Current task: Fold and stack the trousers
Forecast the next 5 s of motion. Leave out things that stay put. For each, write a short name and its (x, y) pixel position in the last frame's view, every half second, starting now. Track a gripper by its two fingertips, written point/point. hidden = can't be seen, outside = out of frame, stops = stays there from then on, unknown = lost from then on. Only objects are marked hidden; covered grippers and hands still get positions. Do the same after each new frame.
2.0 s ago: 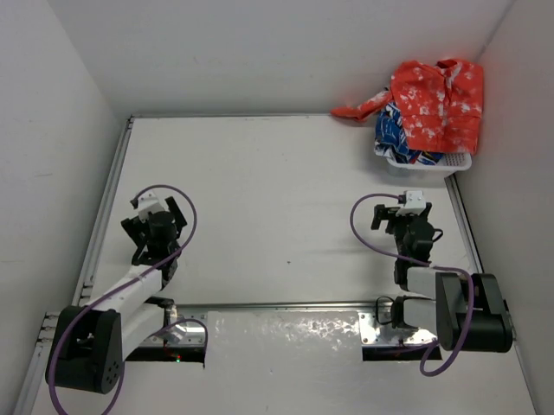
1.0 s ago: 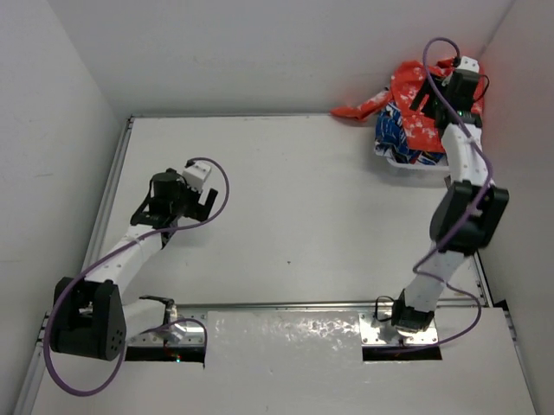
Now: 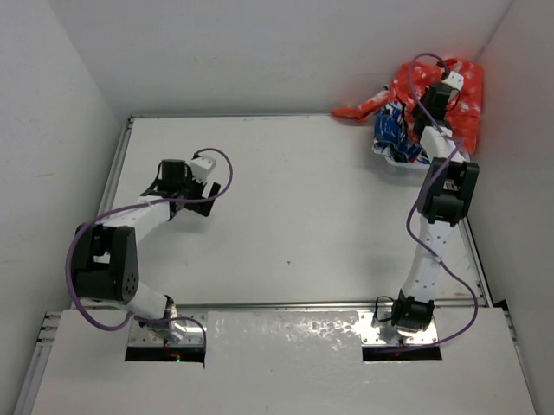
red and white trousers: (430, 104) (428, 90) (441, 77) (466, 102) (294, 186) (247, 192) (244, 192) (239, 175) (237, 174) (234, 175) (228, 176)
robot's left gripper: (186, 192)/(210, 204) (185, 192)/(210, 205) (185, 196)/(210, 209) (182, 194)/(209, 204) (166, 177)/(196, 184) (169, 179)/(195, 188) (174, 220)/(195, 229) (182, 152)/(203, 160) (179, 120)/(201, 133) (211, 233)/(223, 254) (184, 226)/(184, 226)
robot's right gripper: (425, 105)/(425, 105) (463, 58)/(463, 58) outside outside (277, 3)/(277, 3) (279, 90)/(306, 90) (305, 189)/(318, 184) (241, 235)/(245, 225) (250, 149)/(263, 144) (285, 135)/(306, 136) (301, 158)/(301, 158)

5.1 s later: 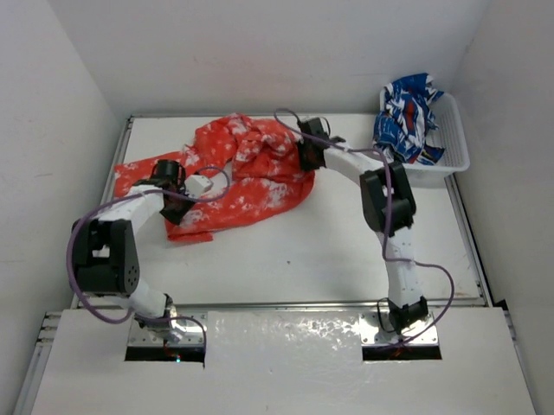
red and white trousers: (227, 176) (243, 192) (247, 195) (246, 195) (239, 196) (257, 211) (264, 216) (265, 216) (272, 217) (291, 218) (294, 218)
robot's left gripper: (178, 220)/(178, 220) (166, 196)/(177, 206) (148, 229)/(169, 241) (160, 234)/(171, 238) (133, 210)/(133, 210) (122, 201)/(123, 201) (134, 212)/(134, 212) (133, 219)/(134, 219) (161, 181)/(164, 183) (216, 211)/(228, 237) (217, 171)/(232, 179)
robot's right gripper: (306, 168)/(306, 168) (320, 195)/(335, 190) (241, 160)/(263, 146) (267, 193)/(274, 186) (298, 152)/(298, 152) (388, 186)/(411, 192) (338, 161)/(357, 162) (299, 187)/(319, 188) (311, 195)/(311, 195) (330, 187)/(330, 187) (331, 188)/(331, 188)

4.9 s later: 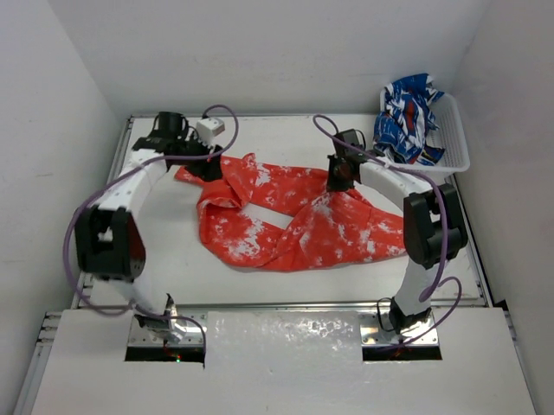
red and white trousers: (294, 218) (294, 219) (293, 218) (292, 217) (275, 219) (269, 216) (272, 218) (290, 187) (293, 218) (292, 234) (292, 235)
robot's left gripper: (211, 168)/(221, 175) (225, 180)/(236, 183) (220, 176)/(220, 176) (168, 171)/(168, 171) (98, 213)/(98, 213) (83, 224)/(83, 224) (101, 252)/(101, 252) (91, 201)/(91, 201) (116, 251)/(116, 251) (108, 269)/(112, 268) (104, 188)/(122, 190)
robot's right gripper: (331, 188)/(331, 188) (332, 190)/(332, 190) (327, 187)/(335, 188) (320, 188)/(325, 189) (312, 198)/(321, 198) (332, 178)/(332, 178) (417, 251)/(417, 251) (414, 154)/(414, 154) (431, 254)/(431, 254) (433, 277)/(435, 281) (442, 237)/(457, 257)

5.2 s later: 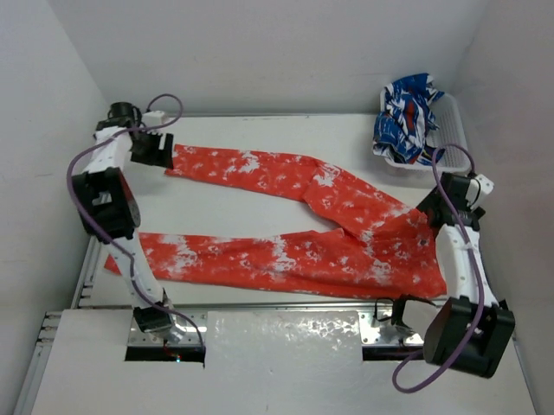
robot's left gripper: (153, 165)/(170, 168) (170, 171)/(173, 171) (143, 183)/(143, 183) (118, 164)/(119, 163) (94, 193)/(115, 187) (106, 275)/(127, 267) (118, 272)/(118, 272) (88, 270)/(98, 267) (104, 204)/(119, 204) (134, 175)/(151, 172) (147, 183)/(147, 183)
robot's right gripper: (432, 209)/(452, 226) (407, 217)/(430, 230) (409, 224)/(409, 224) (406, 202)/(408, 203) (429, 214)/(452, 235) (416, 255)/(432, 276) (424, 271)/(424, 271) (415, 284)/(426, 304) (444, 201)/(462, 219) (420, 198)/(438, 212) (417, 199)/(424, 205)

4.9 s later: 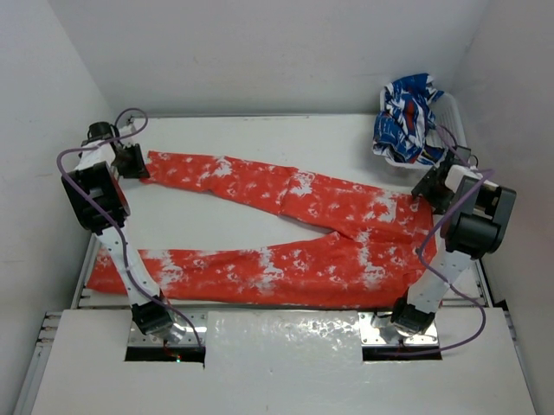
red and white trousers: (293, 242) (285, 244) (285, 244) (285, 244) (283, 239) (269, 231) (277, 251) (278, 251) (284, 251) (284, 250) (281, 244)
robot's left gripper: (146, 177)/(149, 176) (129, 200)/(129, 200) (112, 158)/(128, 154) (123, 188)/(143, 183) (139, 180)/(139, 180) (91, 175)/(91, 175) (99, 260)/(99, 260) (91, 271)/(94, 271) (60, 291)/(73, 292) (93, 278)/(108, 283) (108, 250)/(120, 255)
robot's right gripper: (416, 199)/(431, 210) (415, 200)/(415, 200) (411, 198)/(411, 198) (411, 194)/(411, 194) (413, 184)/(413, 184) (428, 175)/(428, 175) (424, 205)/(424, 205) (427, 208)/(429, 213) (460, 208)/(475, 230) (387, 201)/(393, 202) (371, 222)/(375, 223)

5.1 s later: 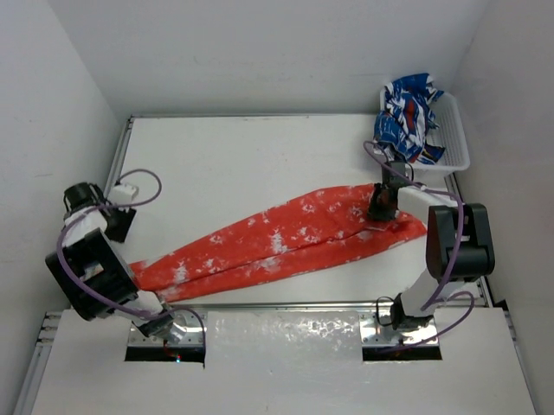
red and white trousers: (280, 242) (280, 240) (280, 239) (277, 229) (270, 216) (268, 216) (268, 216) (268, 216) (268, 216) (268, 213) (267, 203)
robot's left gripper: (110, 232)/(122, 236) (109, 236)/(120, 245) (131, 288)/(139, 296) (122, 245)/(132, 251) (118, 197)/(131, 203) (91, 220)/(106, 221) (107, 213)/(112, 213) (107, 204)/(107, 204) (107, 203)/(107, 203) (104, 191)/(104, 191) (86, 154)/(86, 154)
robot's right gripper: (370, 217)/(375, 218) (373, 211)/(380, 213) (371, 213)/(379, 216) (370, 215)/(378, 218) (376, 206)/(387, 210) (392, 207)/(410, 219) (389, 211)/(407, 224) (392, 214)/(412, 230) (392, 212)/(403, 236) (407, 207)/(407, 207) (417, 187)/(417, 187)

